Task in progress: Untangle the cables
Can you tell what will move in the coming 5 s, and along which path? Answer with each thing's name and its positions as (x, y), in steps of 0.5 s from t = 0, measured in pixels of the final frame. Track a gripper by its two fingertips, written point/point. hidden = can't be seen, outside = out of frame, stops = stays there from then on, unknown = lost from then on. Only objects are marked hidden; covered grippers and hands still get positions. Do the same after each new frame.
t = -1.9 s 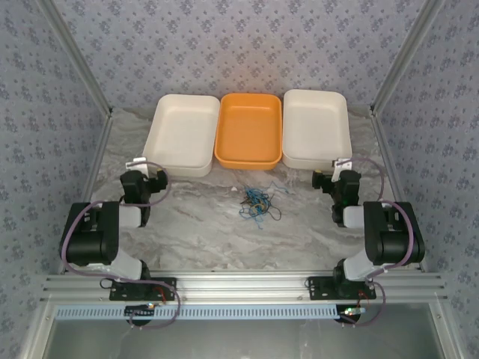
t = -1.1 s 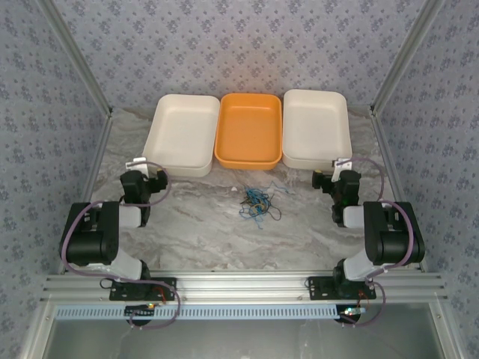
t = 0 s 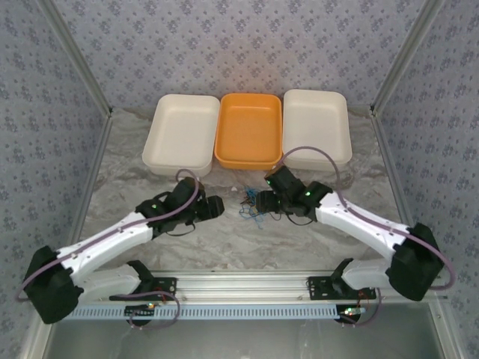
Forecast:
black cable: (254, 202) (253, 203) (249, 204) (228, 195) (219, 207) (211, 218) (209, 217) (207, 206) stops
black cable: (266, 206) (267, 208) (267, 207) (252, 191) (245, 203) (236, 213) (235, 213) (232, 207) (256, 201) (278, 198) (292, 202)
black cable: (255, 202) (254, 204) (250, 205) (229, 197) (222, 210) (215, 219) (214, 219) (218, 210) (237, 205) (254, 205) (266, 209)
blue cable: (254, 212) (254, 212) (254, 207) (236, 200) (231, 212) (222, 231) (220, 231) (223, 223) (246, 217) (269, 212) (277, 215)
blue cable: (262, 196) (259, 198) (256, 199) (237, 188) (226, 202) (212, 218) (208, 219) (210, 203) (211, 203) (209, 207) (205, 204)
yellow cable: (257, 207) (256, 208) (251, 207) (228, 197) (220, 210) (212, 222) (211, 222) (218, 212) (229, 205) (233, 204) (221, 207)
robot's left gripper: (203, 209)/(220, 205) (237, 198)/(252, 193) (249, 194)/(249, 193) (219, 179)/(219, 179) (213, 193)/(213, 193) (205, 206)/(206, 206) (206, 203)/(206, 203) (189, 191)/(189, 191) (168, 193)/(168, 193) (153, 204)/(153, 204) (164, 203)/(164, 203)
robot's right gripper: (261, 202)/(279, 202) (262, 201)/(266, 202) (271, 199)/(272, 199) (277, 184)/(277, 184) (269, 194)/(270, 194) (261, 199)/(277, 202) (214, 221)/(228, 221) (243, 211)/(243, 211) (283, 198)/(284, 198) (311, 190)/(311, 190) (309, 192)/(309, 193)

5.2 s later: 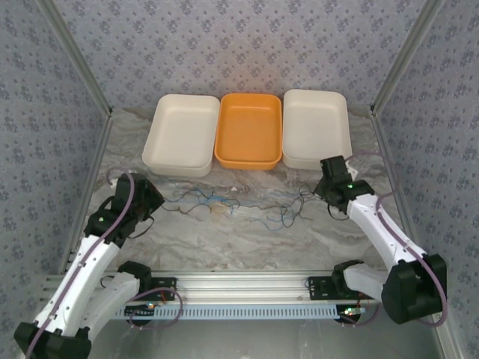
black cable: (208, 202) (210, 201) (217, 197) (225, 193) (232, 188) (238, 197) (238, 196) (239, 196) (241, 199) (243, 202) (247, 205)
black cable: (296, 204) (297, 207) (294, 209) (292, 211) (289, 213) stops
blue cable: (205, 199) (199, 196) (212, 193) (226, 190) (239, 187) (240, 191) (241, 190) (242, 191) (242, 195) (243, 198) (250, 199)
yellow cable: (217, 206) (214, 204) (219, 203) (224, 202) (228, 200) (235, 204) (235, 204) (235, 206) (236, 209) (238, 211) (240, 213)
robot's left gripper: (156, 195)/(156, 195) (153, 189)/(153, 189) (148, 182)/(148, 182) (182, 162)/(182, 162) (219, 168)/(219, 168) (229, 171)/(229, 171) (228, 171)/(228, 171) (229, 171)/(229, 171) (231, 179)/(231, 179) (232, 180)/(232, 180) (230, 196)/(231, 196)
robot's right gripper: (327, 192)/(328, 192) (325, 195)/(325, 195) (326, 194)/(327, 194) (296, 185)/(309, 190) (249, 170)/(259, 176) (234, 173)/(239, 179) (241, 180)/(248, 185) (242, 166)/(249, 179) (235, 153)/(238, 169) (239, 160)/(239, 161) (253, 165)/(253, 165)

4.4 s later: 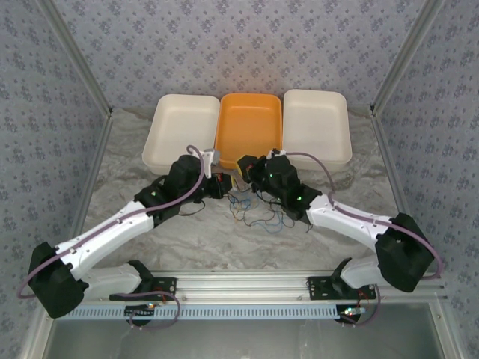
black cable: (242, 202) (246, 204) (250, 206) (247, 200) (238, 189) (199, 164) (200, 175) (213, 171) (230, 174) (238, 178) (243, 181)
black cable: (285, 212) (287, 211) (288, 210) (289, 209) (288, 208) (284, 206) (279, 205) (274, 206) (273, 206) stops
black cable: (262, 212) (264, 211) (267, 211) (267, 210) (266, 209) (260, 204) (254, 206) stops
blue cable: (242, 198) (248, 199) (255, 199) (258, 195) (260, 188) (266, 173) (243, 188) (235, 193) (233, 197) stops
yellow cable: (237, 211) (240, 213) (242, 215) (242, 209) (240, 199) (226, 178) (213, 187) (213, 191) (222, 194) (227, 198) (231, 199)
robot's left gripper: (232, 180)/(232, 180) (230, 190)/(234, 190) (229, 202)/(236, 202) (244, 220)/(256, 224) (228, 202)/(229, 202) (169, 159)/(169, 159) (171, 171)/(172, 170) (195, 155)/(196, 155) (222, 161)/(222, 161) (229, 168)/(230, 168) (236, 174)/(236, 174)
robot's right gripper: (237, 160)/(237, 161) (250, 160)/(251, 160) (264, 171)/(264, 171) (274, 175)/(274, 175) (298, 165)/(298, 166) (336, 114)/(336, 114) (323, 137)/(323, 137) (272, 187)/(285, 193) (249, 172)/(262, 176) (265, 172)/(269, 186) (270, 174)/(269, 191)

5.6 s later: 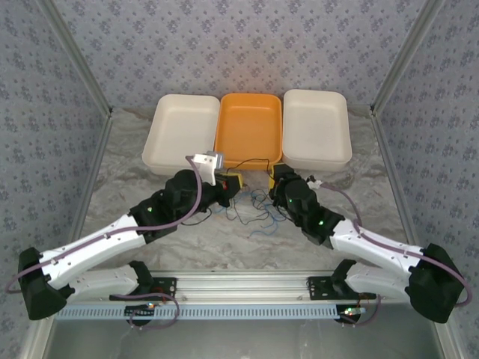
black cable: (248, 182) (254, 176) (273, 171) (289, 179) (294, 178) (292, 177) (271, 170) (263, 166) (269, 167) (277, 167) (282, 167)
black cable: (269, 206) (272, 203) (277, 203) (279, 203) (280, 204) (280, 205) (255, 217) (243, 215) (247, 213) (254, 212) (257, 212)
black cable: (252, 209) (253, 210) (256, 210) (258, 210) (258, 210) (258, 210) (237, 217) (225, 214) stops
blue cable: (269, 221) (271, 219) (278, 216) (278, 216) (279, 214) (280, 213) (263, 223) (248, 219) stops
blue cable: (234, 202) (237, 203) (248, 201) (253, 200) (250, 200) (242, 200) (225, 213) (216, 210) (218, 209) (222, 209) (225, 210)
yellow cable: (232, 200) (233, 204) hidden hidden hidden hidden (224, 213) (221, 214) (222, 217) (223, 220) (224, 222)
robot's left gripper: (240, 176)/(241, 177) (243, 181)/(244, 181) (250, 193)/(260, 196) (243, 205)/(254, 209) (252, 212)/(261, 223) (255, 205)/(255, 205) (225, 187)/(225, 188) (211, 179)/(212, 179) (217, 194)/(227, 199) (226, 202)/(233, 206) (233, 199)/(241, 206)
robot's right gripper: (275, 166)/(272, 175) (288, 149)/(288, 149) (305, 106)/(306, 106) (327, 135)/(327, 135) (332, 137)/(332, 137) (330, 137)/(330, 137) (308, 124)/(308, 125) (301, 120)/(302, 121) (316, 131)/(316, 132) (319, 121)/(319, 122) (320, 116)/(320, 117)

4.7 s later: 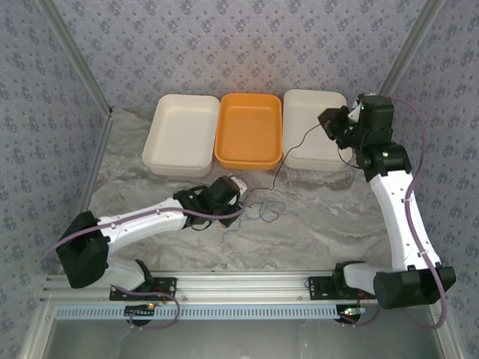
black cable: (280, 168) (283, 167) (281, 165) (251, 159) (274, 134) (288, 133) (300, 138) (325, 132) (315, 115) (314, 103) (338, 111)
black cable: (257, 212) (257, 212) (257, 212) (246, 212) (218, 196) (218, 192) (226, 192) (232, 190) stops
black cable: (228, 212) (229, 214) (229, 214) (218, 209) (206, 198) (207, 198) (211, 202) stops
blue cable: (249, 218) (249, 218) (250, 218) (228, 221) (209, 216) (208, 217) (211, 219) stops
blue cable: (223, 209) (226, 210) (227, 210) (209, 208) (199, 202) (201, 202) (205, 203) stops
yellow cable: (223, 221) (225, 222) (226, 220) (202, 212) hidden hidden hidden (213, 209) stops
robot's left gripper: (228, 203)/(236, 209) (237, 198)/(244, 205) (234, 195)/(235, 195) (190, 172)/(190, 173) (186, 132)/(187, 132) (198, 174)/(198, 175) (218, 192)/(220, 193) (216, 200)/(217, 200) (208, 165)/(212, 166) (189, 181)/(206, 183) (181, 183)/(200, 185)
robot's right gripper: (320, 116)/(321, 117) (321, 116)/(321, 117) (318, 117)/(318, 118) (282, 124)/(282, 125) (320, 108)/(321, 109) (360, 82)/(360, 83) (363, 77)/(363, 78) (377, 72)/(377, 72) (361, 60)/(361, 61) (362, 32)/(362, 32) (344, 54)/(344, 55)

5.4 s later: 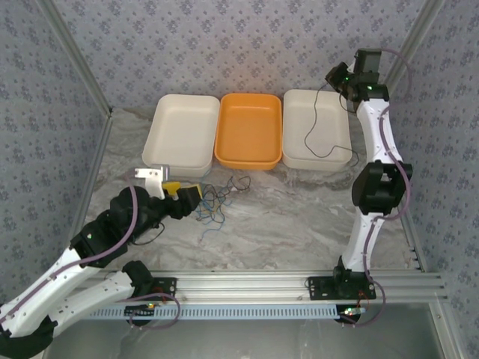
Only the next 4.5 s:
black cable: (231, 190) (231, 190) (231, 190) (231, 190) (231, 190) (231, 190) (226, 195) (226, 196) (259, 182) (299, 163)
black cable: (212, 203) (212, 203) (211, 203) (210, 203) (210, 203) (210, 203) (207, 204) (198, 206) (191, 206) (195, 205)
blue cable: (214, 217) (214, 217) (214, 217) (214, 217) (214, 217) (214, 217) (214, 217) (216, 218) (255, 206) (298, 187)
blue cable: (207, 202) (207, 202) (205, 202) (204, 201) (205, 201) (205, 201) (203, 200) (193, 203) (186, 207) (192, 205)
yellow cable: (213, 209) (213, 209) (213, 209) (213, 209) (213, 209) (213, 209) (211, 212) (202, 215) (193, 217) (195, 213)
robot's left gripper: (181, 185)/(200, 187) (186, 186)/(204, 187) (186, 189)/(205, 188) (175, 206)/(190, 200) (184, 205)/(197, 198) (182, 207)/(196, 200) (193, 204)/(193, 204) (187, 205)/(187, 205) (165, 208)/(166, 208) (178, 200)/(179, 200)
robot's right gripper: (331, 75)/(331, 76) (316, 91)/(326, 100) (324, 91)/(335, 99) (292, 174)/(301, 177) (331, 177)/(341, 186) (292, 177)/(302, 183) (229, 185)/(240, 188) (231, 180)/(231, 180) (318, 139)/(318, 140) (324, 129)/(325, 129)

